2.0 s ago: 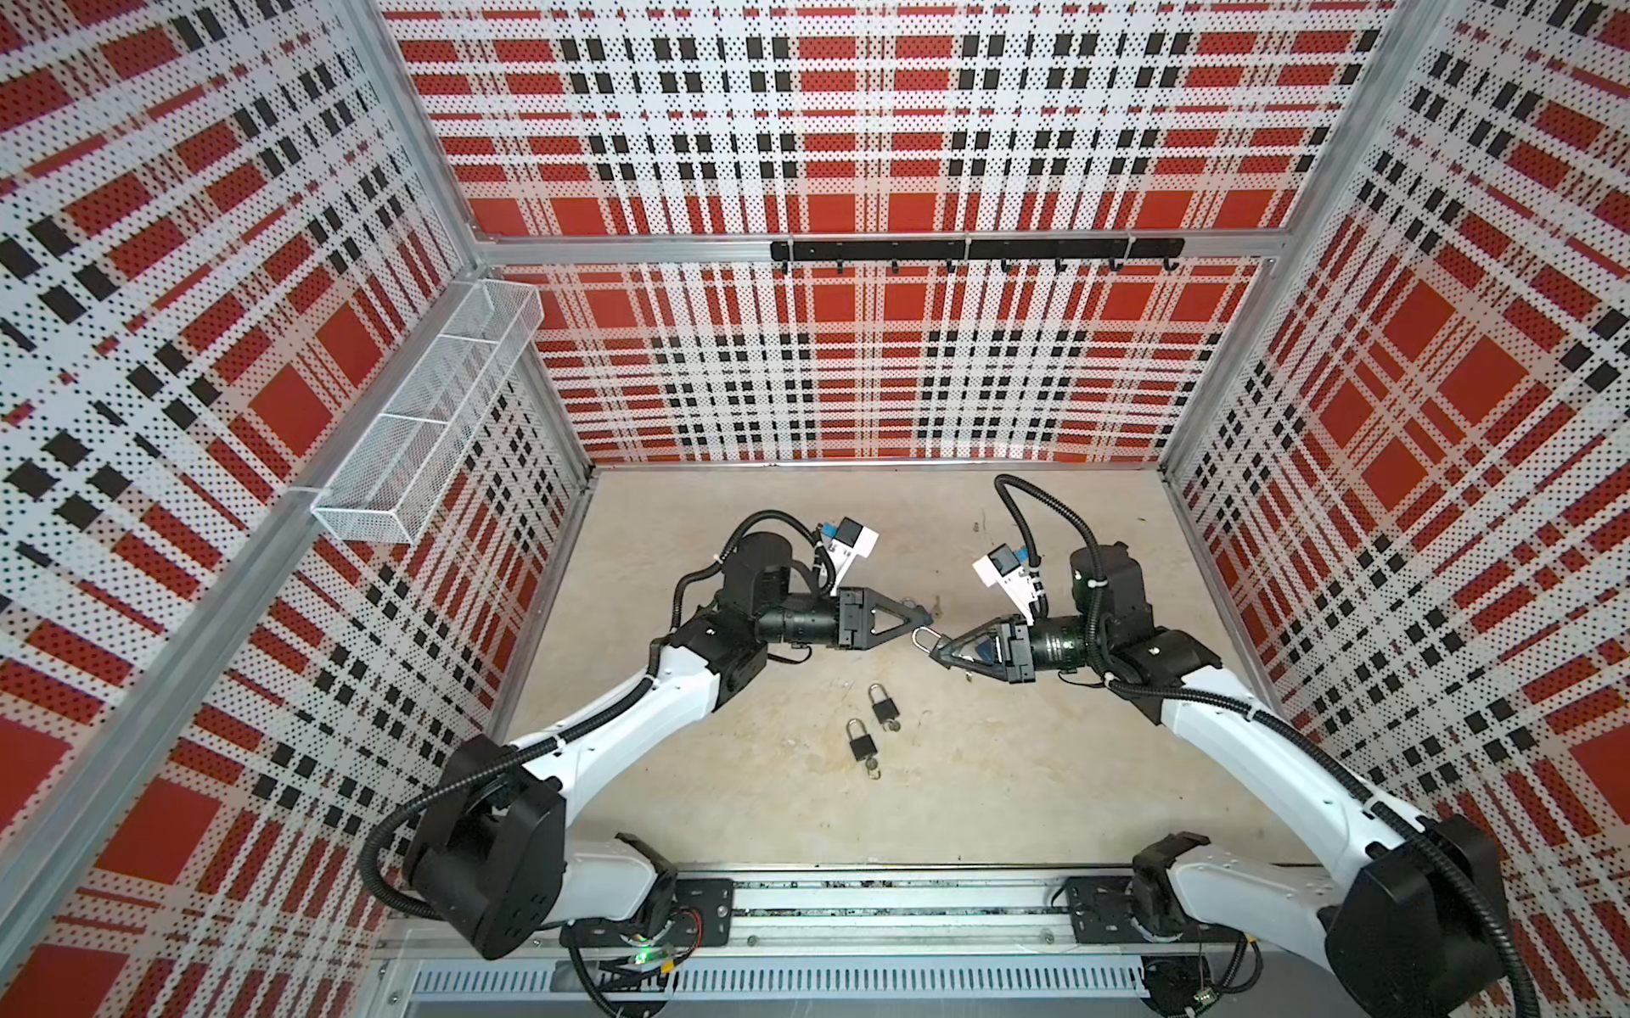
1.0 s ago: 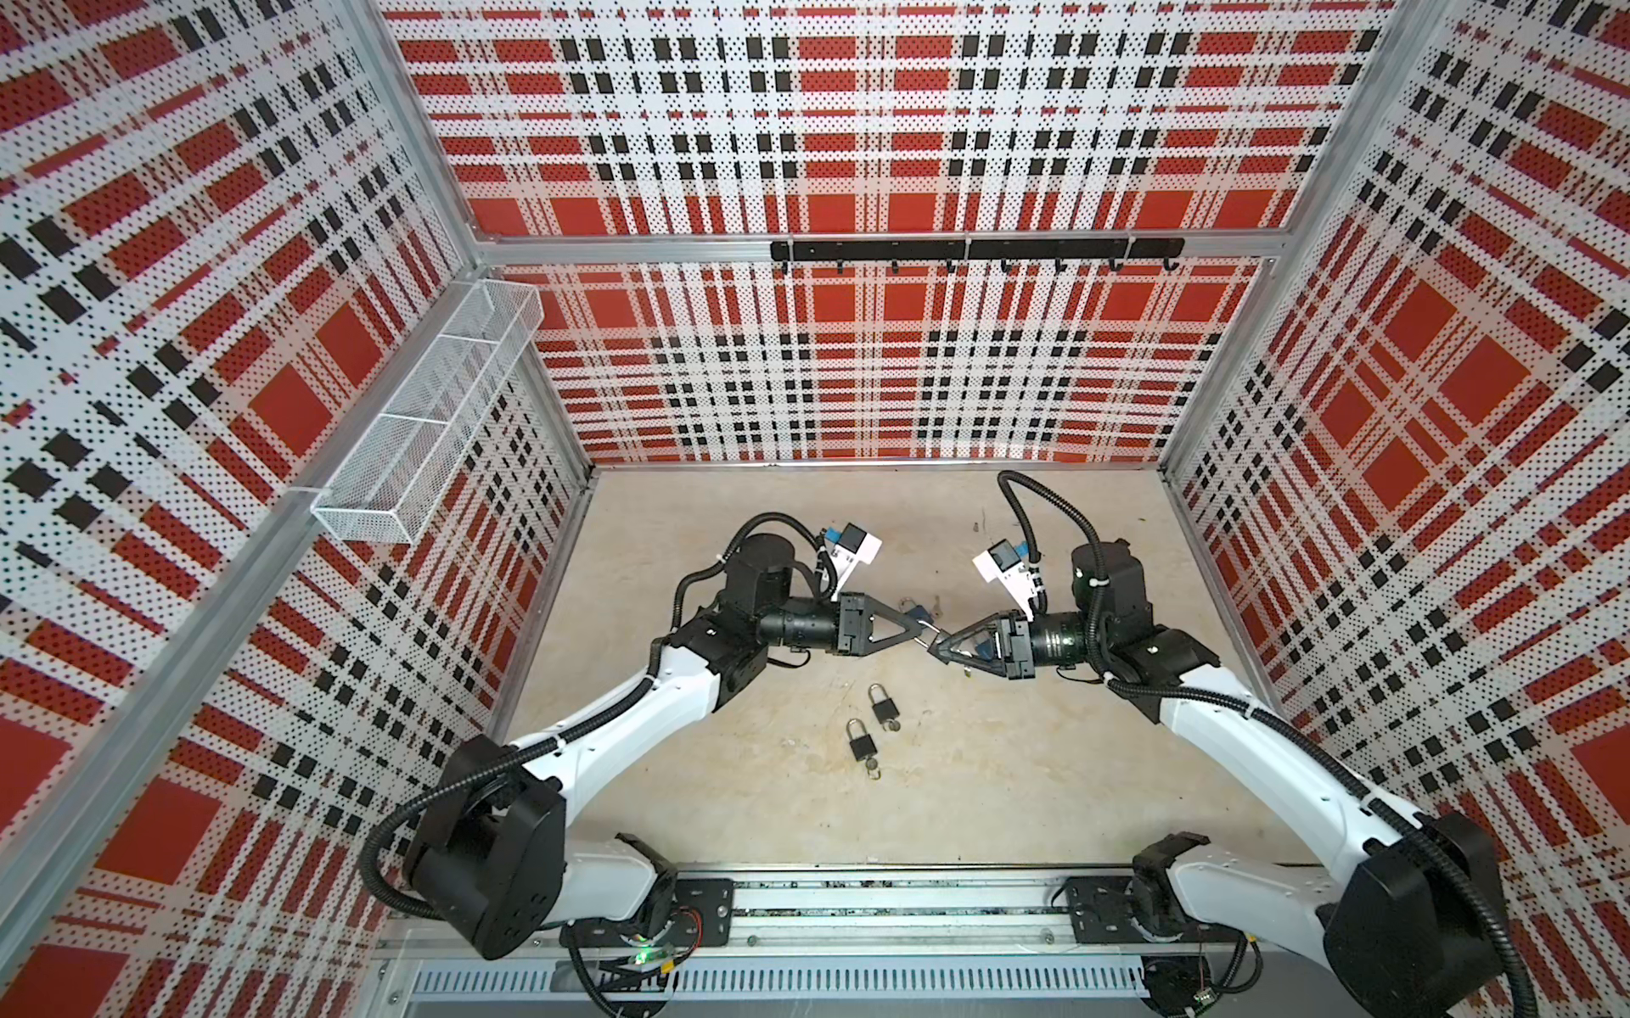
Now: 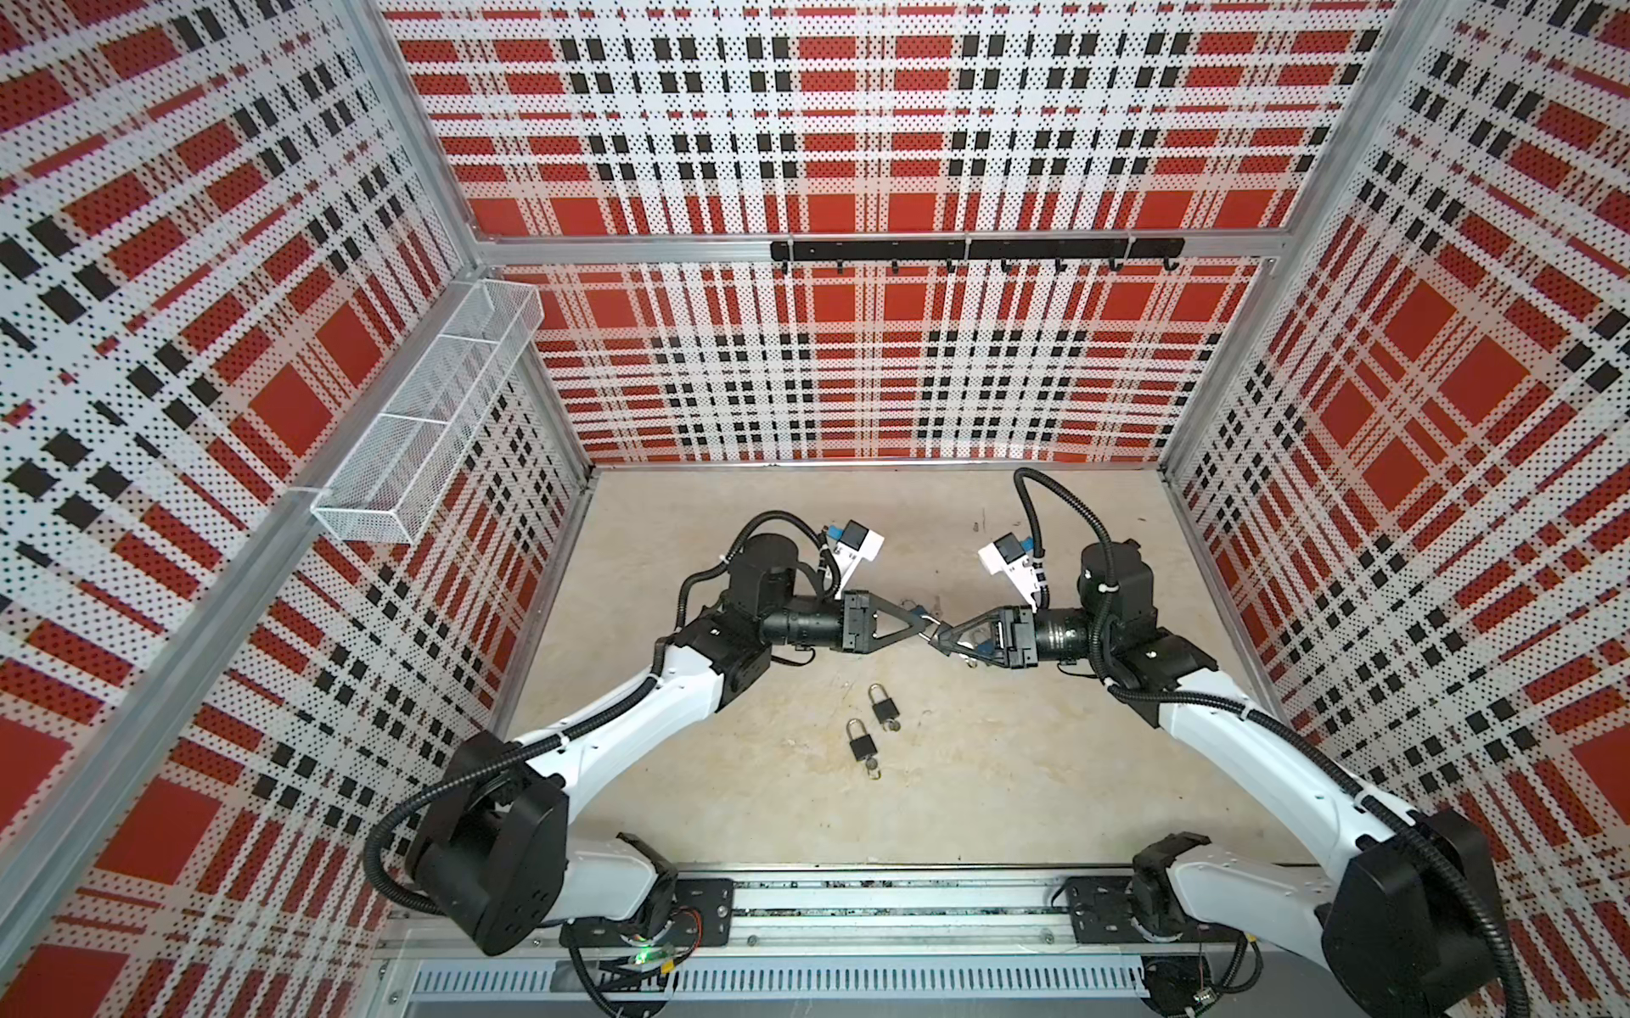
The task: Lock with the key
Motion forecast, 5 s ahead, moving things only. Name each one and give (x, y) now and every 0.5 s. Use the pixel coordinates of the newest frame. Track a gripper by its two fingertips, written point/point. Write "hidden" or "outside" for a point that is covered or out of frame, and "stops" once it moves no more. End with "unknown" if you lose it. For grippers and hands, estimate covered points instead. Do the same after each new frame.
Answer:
dark grey padlock: (935, 631) (938, 631) (939, 629) (934, 631) (928, 629) (925, 626) (914, 611) (911, 609) (910, 610) (909, 609) (900, 593)
small silver key: (955, 649) (958, 648) (959, 647) (954, 649) (949, 647) (945, 644) (934, 625) stops
robot's left gripper: (923, 628)/(924, 628) (929, 627)/(930, 627) (930, 625)/(932, 625) (920, 625)/(925, 624) (921, 624)/(925, 624) (921, 620)/(922, 620) (898, 598)/(899, 598) stops

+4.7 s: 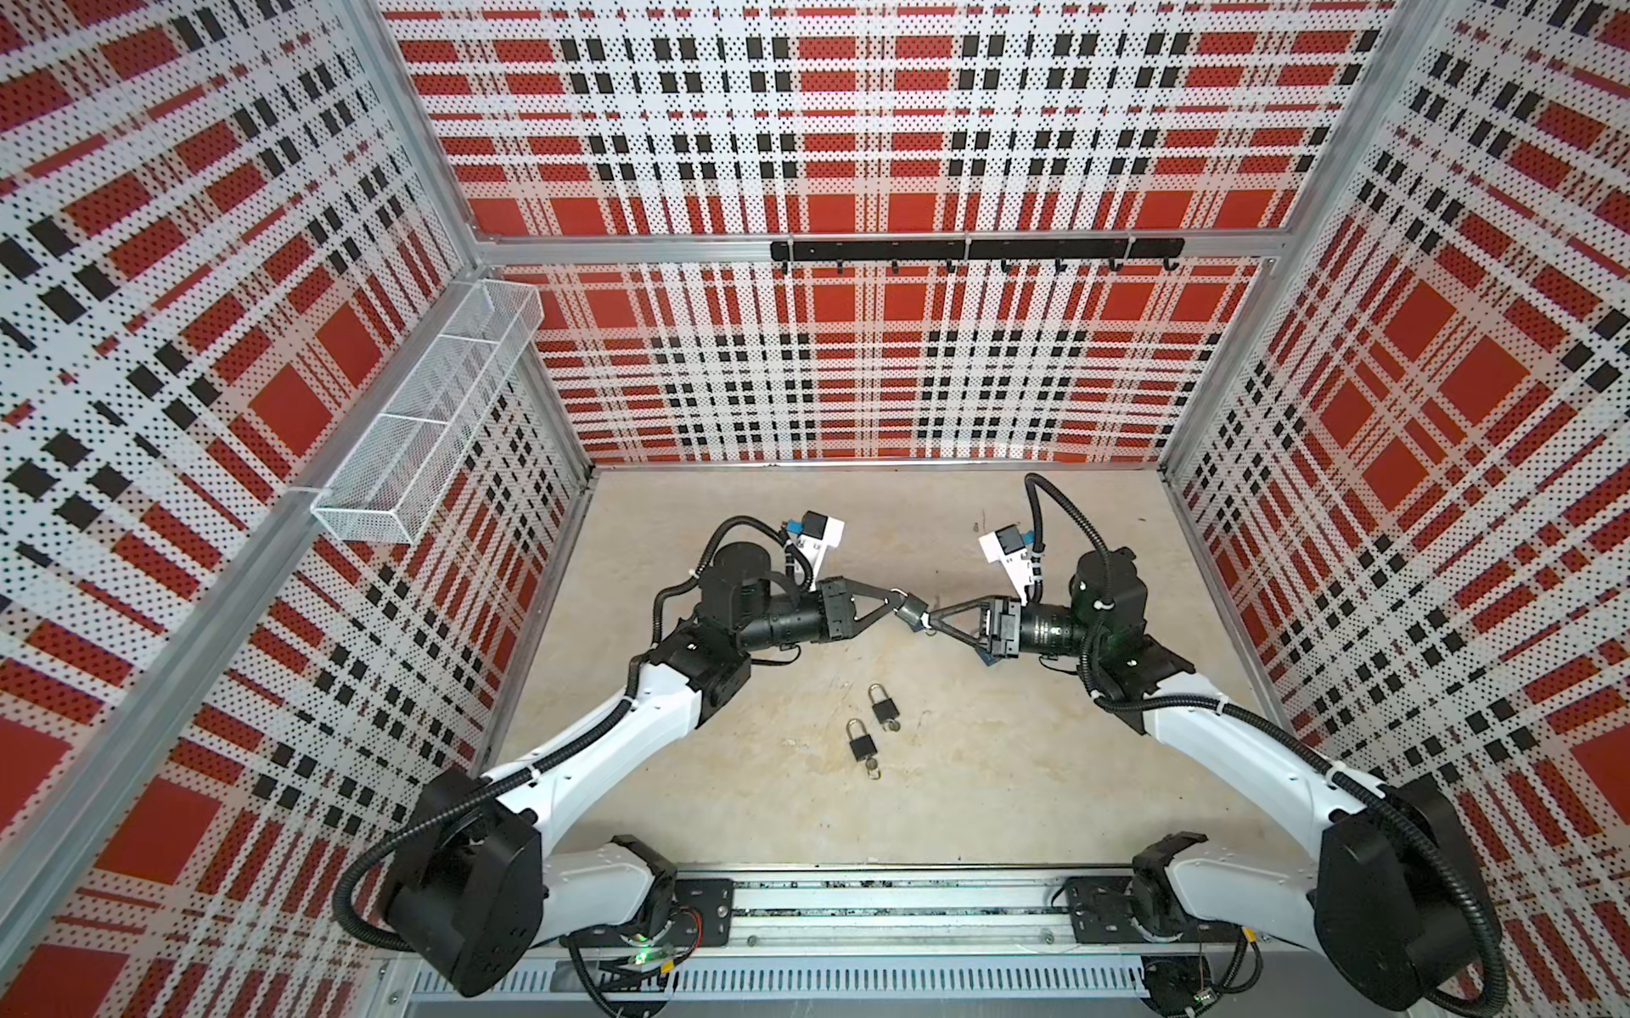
dark grey padlock: (909, 608) (891, 579) (884, 608) (928, 699) (957, 721) stops
small silver key: (927, 624) (925, 617) (953, 629) (1006, 658) (1029, 677) (1023, 675) (1007, 685) (996, 707) (992, 717) stops
robot's left gripper: (896, 599)/(897, 599) (879, 573)/(880, 573) (872, 594)/(872, 594) (922, 692)/(923, 693) (954, 714)/(956, 714) (966, 714)/(967, 714) (958, 709)/(972, 710) (945, 699)/(960, 701) (925, 673)/(940, 674) (913, 677)/(928, 678) (906, 678)/(922, 679)
robot's right gripper: (930, 621)/(930, 621) (935, 619)/(935, 619) (963, 631)/(963, 631) (1016, 659)/(1016, 659) (1037, 680)/(1037, 680) (1030, 680)/(1030, 680) (1014, 694)/(1014, 694) (1007, 711)/(1007, 711) (1001, 719)/(1001, 719) (995, 716)/(995, 716) (987, 717)/(992, 719)

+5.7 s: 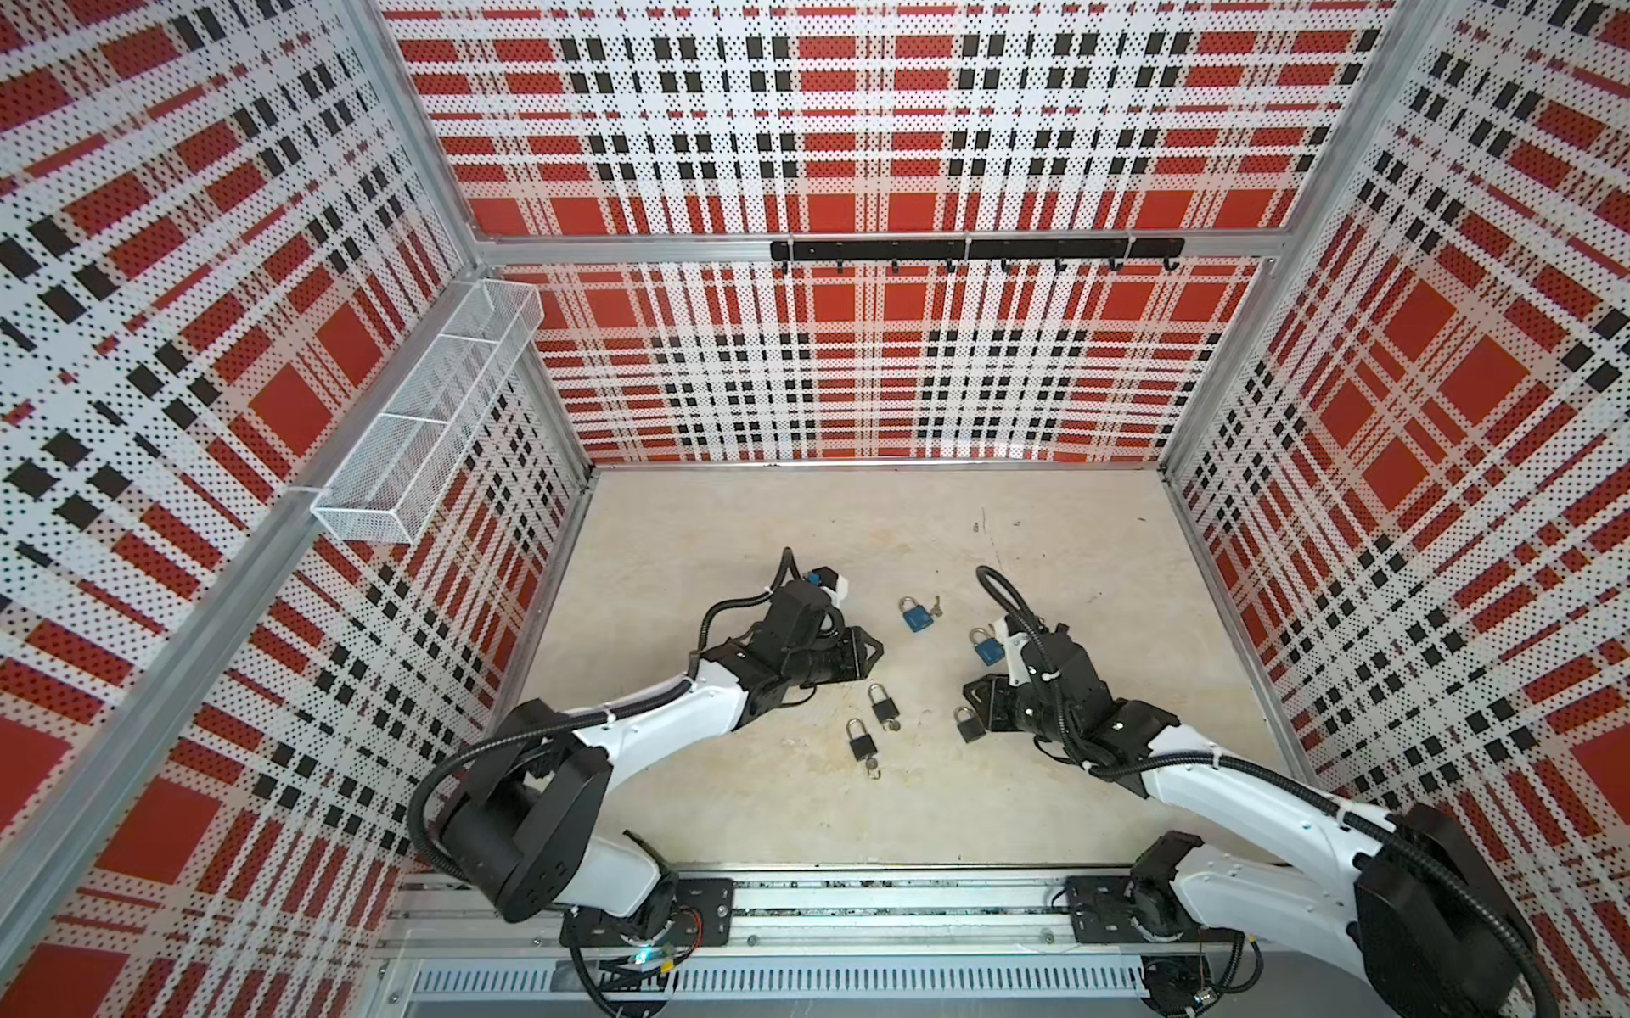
dark grey padlock: (884, 705) (884, 705) (882, 705) (876, 708) (877, 704) (889, 684) (905, 682) (913, 678) (914, 670) (913, 661) (912, 651)
small silver key: (894, 725) (894, 725) hidden hidden hidden hidden hidden hidden hidden hidden (922, 670)
robot's left gripper: (866, 651)/(881, 649) (795, 624)/(811, 620) (776, 631)/(792, 625) (776, 636)/(792, 630) (776, 638)/(791, 632) (798, 648)/(813, 645) (855, 647)/(869, 646) (895, 655)/(906, 654) (905, 659)/(912, 658) (910, 658)/(911, 658) (902, 638)/(903, 638)
robot's right gripper: (964, 691)/(974, 691) (884, 711)/(904, 703) (875, 711)/(896, 702) (876, 712)/(894, 703) (878, 711)/(895, 703) (884, 679)/(901, 671) (898, 687)/(915, 677) (906, 681)/(923, 672) (905, 682)/(922, 672) (907, 681)/(924, 672) (955, 662)/(976, 659)

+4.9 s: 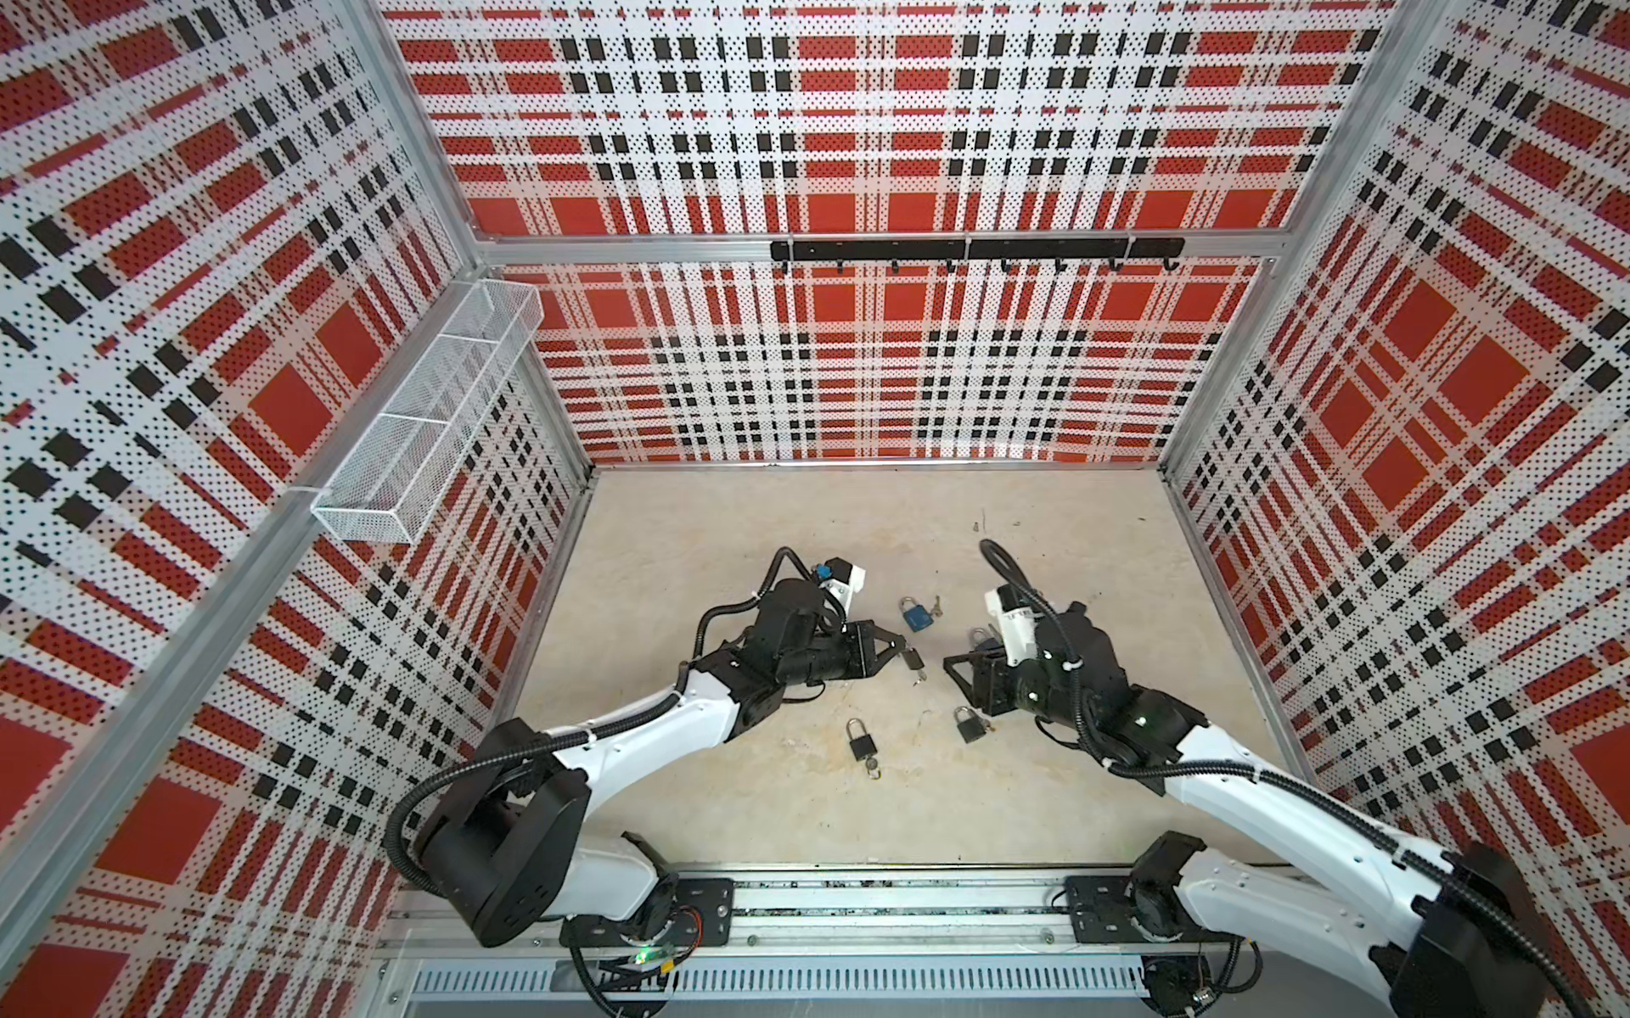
dark grey padlock: (912, 654) (912, 637) (912, 620) (912, 613) (913, 612) (914, 611) (916, 619) (918, 635) (919, 646) stops
small silver key: (922, 674) (924, 652) (926, 630) (927, 621) (929, 626) (930, 629) (932, 638) (938, 657) (940, 668) stops
robot's left gripper: (901, 643)/(902, 643) (909, 617)/(910, 617) (916, 604)/(917, 603) (915, 602)/(916, 601) (916, 599)/(917, 598) (915, 596)/(916, 596) (889, 583)/(905, 575) (864, 589)/(879, 587) (893, 627)/(903, 627) stops
robot's right gripper: (945, 664)/(967, 659) (939, 640)/(954, 634) (928, 620)/(938, 615) (927, 619)/(938, 613) (928, 619)/(935, 616) (928, 620)/(932, 618) (927, 617)/(930, 616) (930, 644)/(932, 642) (932, 664)/(933, 663) stops

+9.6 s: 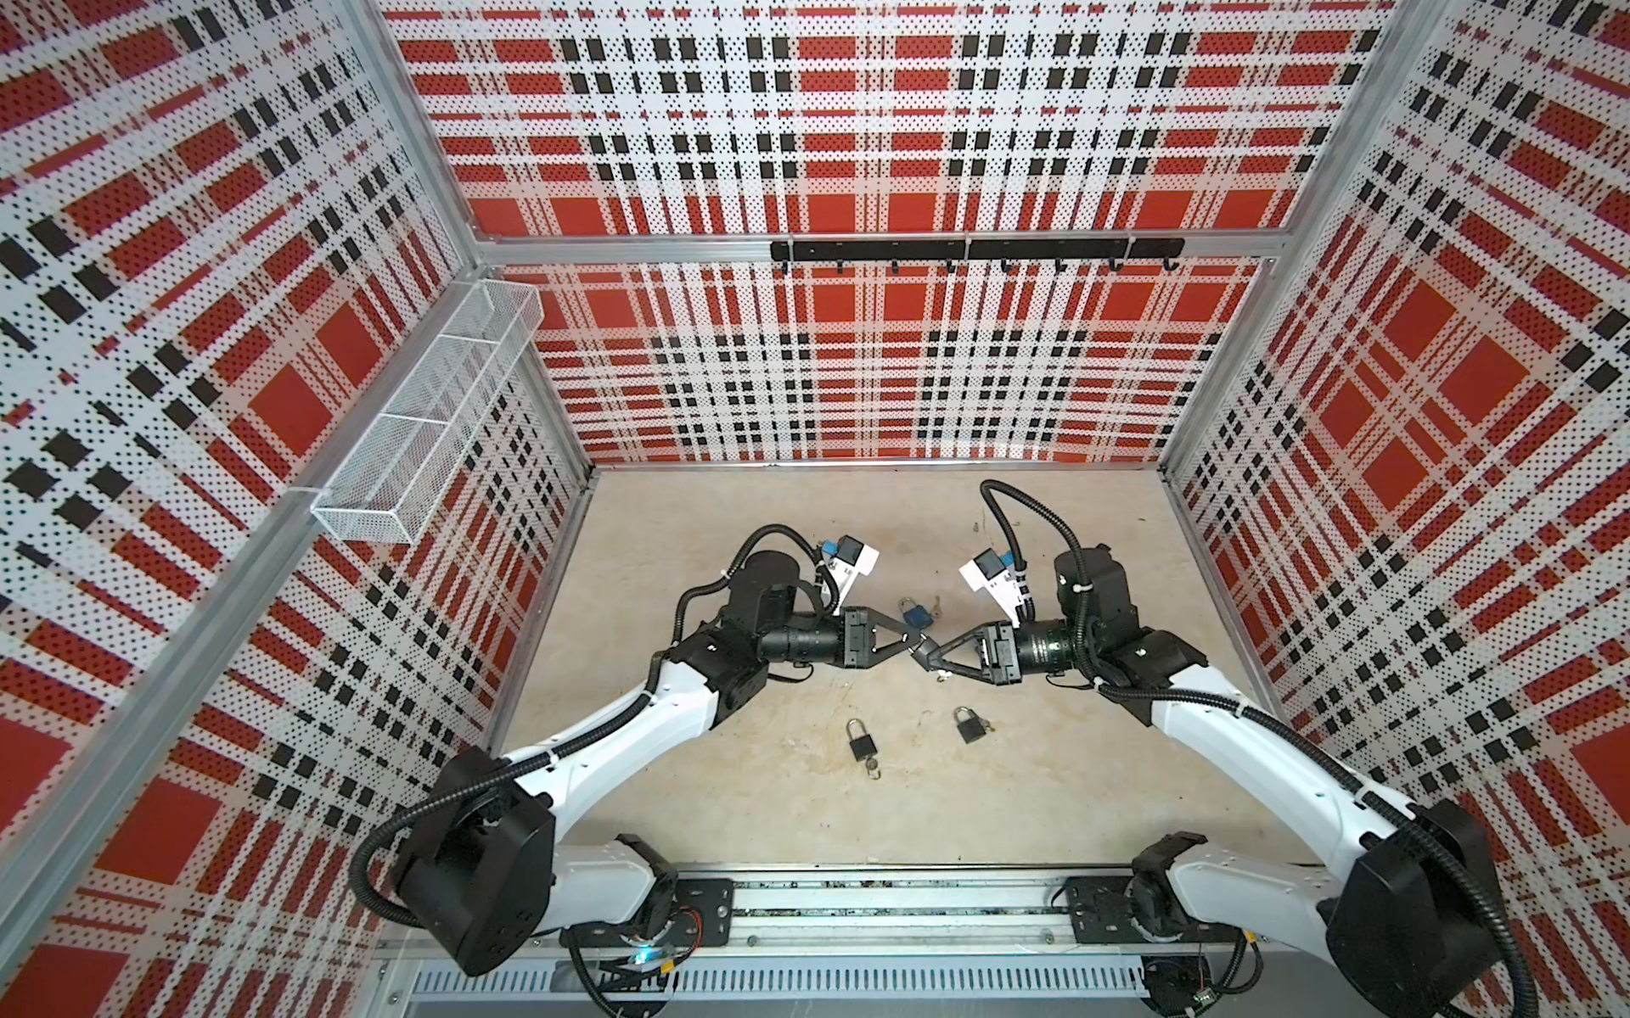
dark grey padlock: (925, 652) (922, 650) (918, 643) (910, 634) (907, 624) (907, 620) (907, 615) (907, 611) (907, 611) (873, 582) (871, 621)
small silver key: (942, 672) (940, 670) (936, 664) (929, 655) (927, 645) (927, 638) (927, 633) (927, 629) (927, 629) (929, 636) (955, 626)
robot's left gripper: (916, 639)/(919, 639) (916, 641)/(918, 641) (911, 633)/(912, 633) (894, 619)/(895, 619) (892, 613)/(892, 613) (892, 609)/(892, 609) (893, 604)/(894, 604) (892, 598)/(893, 598) (890, 598)/(890, 598) (859, 573)/(860, 573) (867, 623)/(868, 623)
robot's right gripper: (929, 661)/(930, 661) (928, 660)/(930, 660) (926, 653)/(928, 652) (932, 638)/(935, 636) (931, 631)/(934, 629) (927, 630)/(930, 629) (928, 631)/(929, 630) (927, 629)/(927, 629) (929, 629)/(929, 629) (938, 641)/(938, 641) (968, 633)/(968, 633)

